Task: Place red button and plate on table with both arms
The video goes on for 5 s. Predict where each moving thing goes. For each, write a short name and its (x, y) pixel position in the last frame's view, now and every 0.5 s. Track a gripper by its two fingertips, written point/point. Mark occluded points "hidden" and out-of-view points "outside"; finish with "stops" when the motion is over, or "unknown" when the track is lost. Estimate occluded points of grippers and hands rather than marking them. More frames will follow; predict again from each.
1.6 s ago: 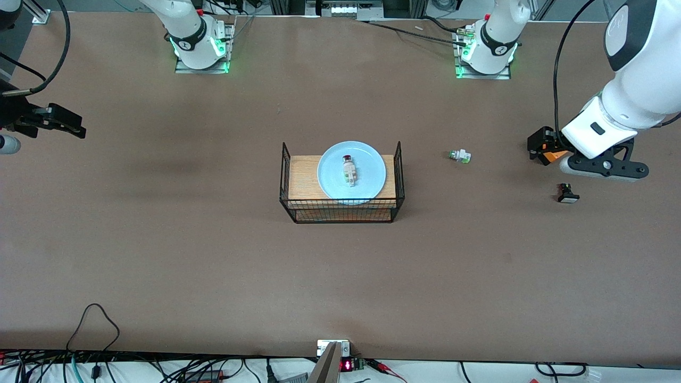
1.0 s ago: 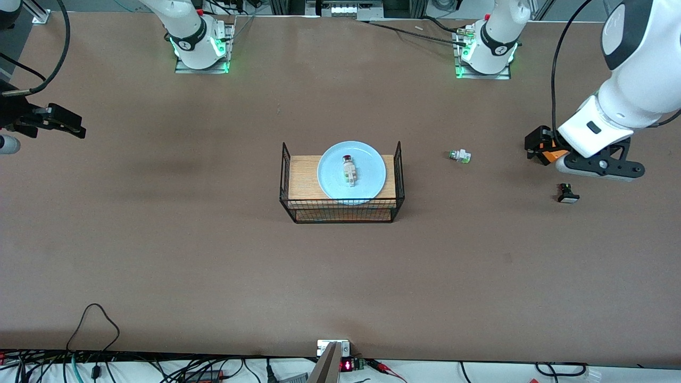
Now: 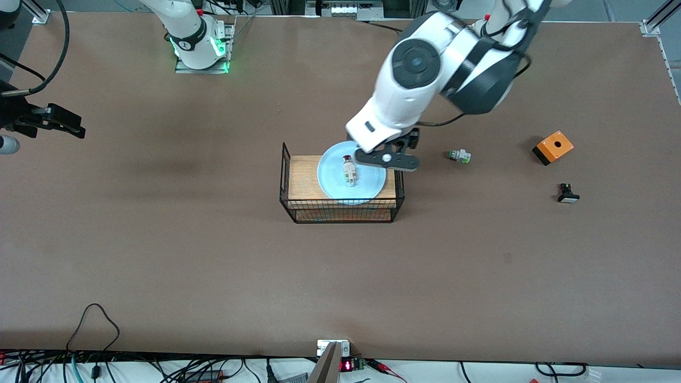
red button with white body: (349, 170) hidden hidden hidden hidden (503, 191) (512, 206) (512, 210) stops
robot's left gripper: (360, 143)/(395, 148) (327, 170)/(360, 170) (331, 174)/(357, 174) (342, 174)/(353, 174) (401, 159)/(414, 159) (482, 189)/(495, 192) (504, 214)/(515, 216) (503, 213)/(513, 216) (494, 210)/(518, 217) (501, 205)/(533, 216) (515, 170)/(554, 179)
robot's right gripper: (37, 134)/(81, 134) (39, 134)/(83, 134) (57, 136)/(98, 135) (82, 131)/(119, 139) (140, 115)/(171, 136) (188, 122)/(219, 143) (226, 141)/(250, 167) (261, 136)/(283, 162) (292, 122)/(316, 145) (307, 133)/(329, 156) (315, 150)/(336, 172)

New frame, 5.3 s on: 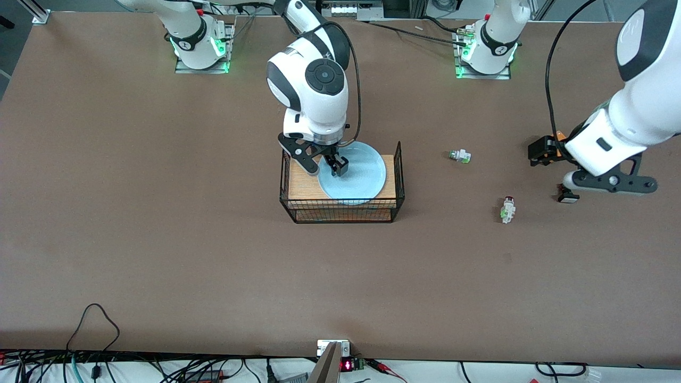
light blue plate: (351, 172) (352, 172) (360, 174) (352, 168) (336, 146) (310, 126) (252, 133) (193, 140) (160, 155) (162, 180) (164, 204)
robot's right gripper: (315, 153)/(334, 173) (318, 159)/(331, 172) (330, 159)/(333, 162) (325, 148)/(327, 150) (315, 119)/(315, 120) (286, 91)/(287, 92) (191, 88)/(192, 89) (117, 121)/(118, 121) (124, 161)/(125, 161) (135, 193)/(136, 193) (129, 211)/(130, 211)

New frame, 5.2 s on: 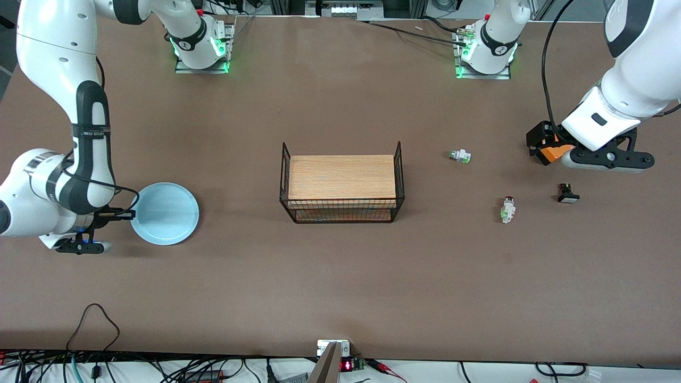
light blue plate: (165, 213) (170, 213) (176, 215) (179, 217) stops
robot's right gripper: (131, 213)/(132, 213) (142, 213)/(143, 214) (147, 214)/(148, 214) (150, 215)/(152, 215) (147, 217)/(159, 218) (130, 214)/(147, 214) (107, 210)/(136, 209) (101, 196)/(133, 190) (71, 190)/(109, 180) (43, 174)/(87, 162) (36, 155)/(80, 143)

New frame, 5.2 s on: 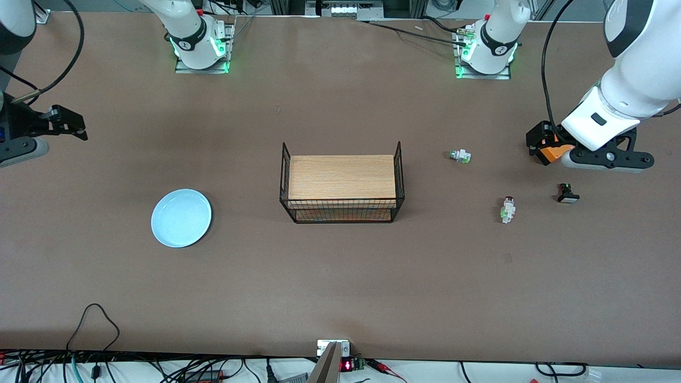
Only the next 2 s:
robot's right gripper: (38, 150)/(83, 137) (43, 127)/(87, 121) (47, 128)/(91, 124) (55, 133)/(96, 132) (55, 134)/(96, 132)

